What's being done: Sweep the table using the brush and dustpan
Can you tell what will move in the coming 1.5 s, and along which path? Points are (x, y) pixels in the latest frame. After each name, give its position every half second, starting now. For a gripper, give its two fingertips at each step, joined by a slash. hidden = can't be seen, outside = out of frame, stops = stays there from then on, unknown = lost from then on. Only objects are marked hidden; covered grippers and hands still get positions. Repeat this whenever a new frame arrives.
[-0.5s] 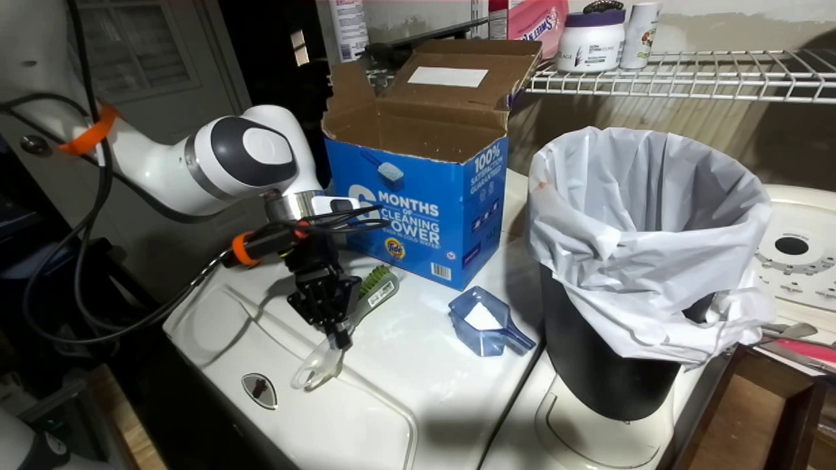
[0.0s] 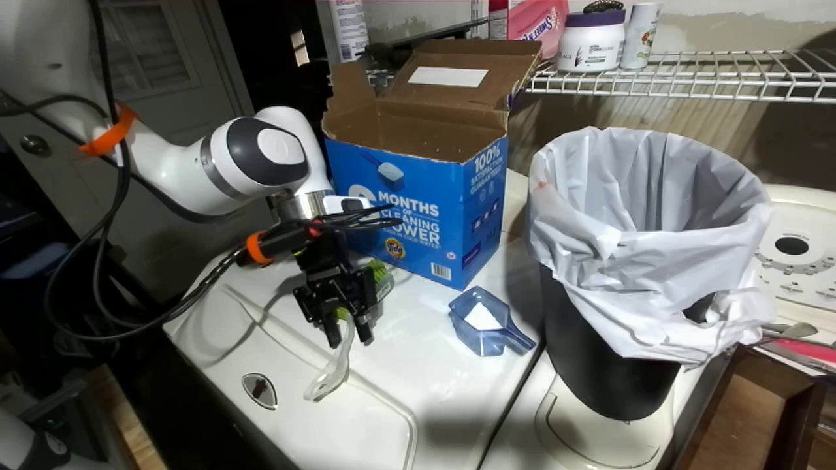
gripper: (366, 339)/(339, 344) (366, 318)/(327, 324) (328, 282)/(306, 277) (296, 248)/(284, 241)

